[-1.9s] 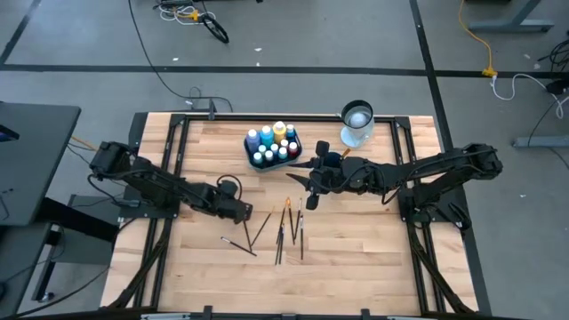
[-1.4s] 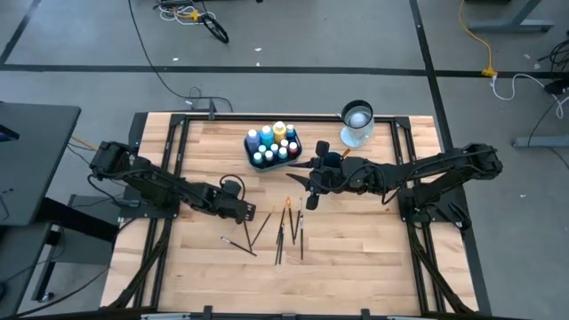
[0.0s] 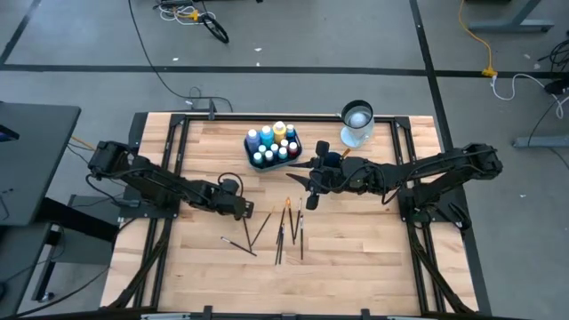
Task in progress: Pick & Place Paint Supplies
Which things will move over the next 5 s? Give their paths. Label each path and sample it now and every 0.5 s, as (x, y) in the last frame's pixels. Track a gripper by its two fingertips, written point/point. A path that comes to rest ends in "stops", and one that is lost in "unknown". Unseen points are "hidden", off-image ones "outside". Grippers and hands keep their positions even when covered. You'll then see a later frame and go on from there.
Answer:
dark-handled paintbrush: (246, 231) (243, 226) (243, 218) (257, 202) (268, 188) (268, 188) (268, 188) (264, 187) (265, 186) (266, 186) hidden
black paintbrush with pale bristles: (238, 246) (205, 271) (178, 292) stops
robot's left gripper: (237, 204)/(243, 206) (244, 203)/(244, 203) (258, 193)/(258, 193) (270, 178)/(270, 178) (274, 179)/(274, 179) (274, 179)/(274, 180) (274, 179)/(274, 179) (274, 178)/(274, 178) (274, 177)/(274, 177) (273, 177)/(274, 177) (273, 172)/(273, 175)
robot's right gripper: (286, 173)/(288, 165) (286, 173)/(288, 165) (286, 173)/(288, 165) (286, 173)/(288, 165) (281, 191)/(281, 179) (271, 186)/(272, 174) (272, 183)/(272, 181) (272, 182)/(272, 181) (268, 185)/(268, 177) (260, 183)/(260, 182) (276, 172)/(276, 171)

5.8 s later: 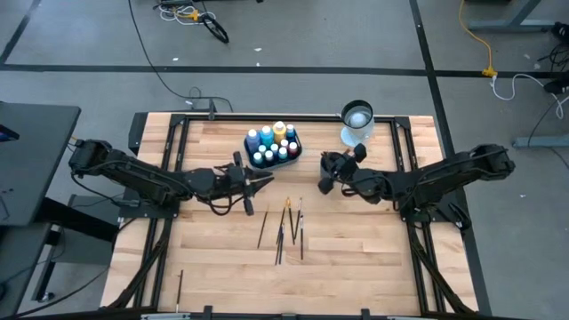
robot's left gripper: (272, 173)/(274, 177) (267, 189)/(268, 194) (245, 224)/(246, 228) (202, 251)/(206, 252) (176, 267)/(182, 268) (170, 271)/(175, 273) (184, 265)/(187, 266) (191, 274)/(195, 275) (182, 290)/(187, 291) (175, 293)/(182, 295) (181, 284)/(185, 285)
robot's right gripper: (322, 153)/(323, 152) (321, 164)/(325, 160) (309, 189)/(309, 181) (308, 189)/(309, 180) (308, 188)/(309, 180) (308, 183)/(309, 174) stops

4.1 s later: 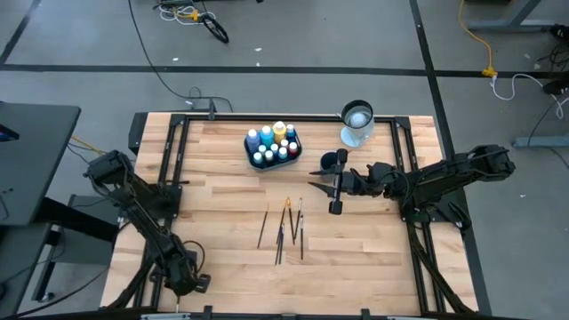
black paintbrush with pale bristles: (180, 292) (180, 292) (179, 291) (211, 258) (213, 234) hidden (218, 224) stops
robot's left gripper: (181, 293)/(186, 294) (177, 291)/(184, 293) (184, 281)/(185, 282) (213, 251)/(213, 251) (215, 226)/(215, 227) (225, 200)/(226, 200) (225, 201)/(228, 206) (208, 231)/(213, 237) (208, 237)/(212, 243) (207, 237)/(209, 242) (207, 234)/(207, 235)
robot's right gripper: (308, 182)/(309, 173) (308, 182)/(309, 173) (308, 182)/(309, 173) (308, 182)/(309, 173) (308, 182)/(309, 173) (305, 188)/(306, 179) (294, 187)/(294, 178) (266, 198)/(266, 185) stops

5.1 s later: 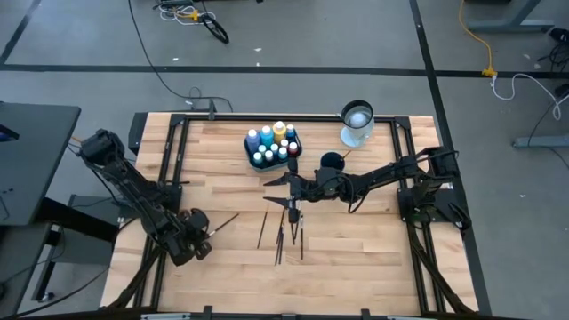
black paintbrush with pale bristles: (221, 226) (245, 221) (260, 211) (267, 203) (269, 196) (270, 193) (283, 180) (300, 160) hidden hidden hidden
robot's left gripper: (208, 234)/(208, 234) (228, 226)/(228, 226) (252, 210)/(252, 211) (261, 196)/(261, 196) (265, 188)/(265, 188) (265, 188)/(265, 188) (264, 183)/(262, 187) (246, 169)/(246, 173) (249, 174)/(249, 178) stops
robot's right gripper: (263, 198)/(263, 186) (265, 210)/(263, 198) (269, 209)/(269, 200) (268, 202)/(269, 195) (269, 200)/(270, 194) (269, 197)/(269, 196) (276, 192)/(276, 191) (304, 152)/(305, 152) (321, 150)/(322, 149) (323, 156)/(326, 152) (305, 168)/(309, 159)

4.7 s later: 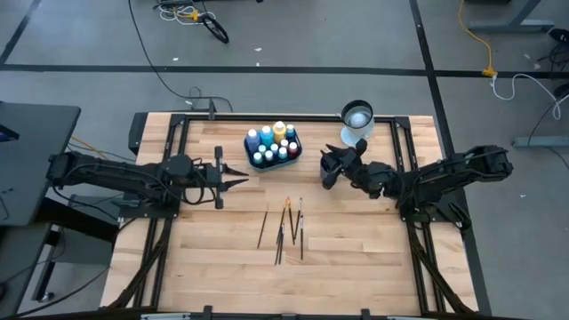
robot's right gripper: (320, 151)/(325, 146) (295, 186)/(297, 177) (289, 236)/(290, 228) (299, 230)/(303, 220) (299, 230)/(303, 221) (299, 214)/(303, 205) (301, 216)/(303, 211) (308, 226)/(306, 215) (314, 228)/(309, 220) (312, 228)/(308, 223) (311, 227)/(311, 227)

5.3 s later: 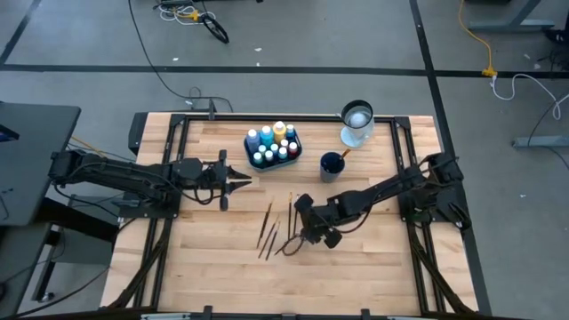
white-tipped paintbrush: (292, 239) (260, 223) (253, 205) (253, 199) (253, 192) (253, 186) (254, 180) (254, 176) (255, 176) (258, 174) (265, 172)
robot's left gripper: (251, 178)/(251, 182) (252, 184)/(252, 190) (252, 191)/(251, 198) (256, 194)/(255, 200) (255, 199)/(254, 200) (256, 192)/(256, 193) (257, 179)/(257, 181) (258, 175)/(258, 177) stops
robot's right gripper: (305, 227)/(305, 227) (274, 204)/(274, 204) (266, 187)/(266, 187) (265, 173)/(265, 173) (262, 177)/(261, 177) (275, 157)/(276, 154) (285, 169)/(287, 166) (274, 175)/(276, 165) (252, 176)/(254, 165) (253, 169)/(254, 168) (276, 164)/(276, 164)

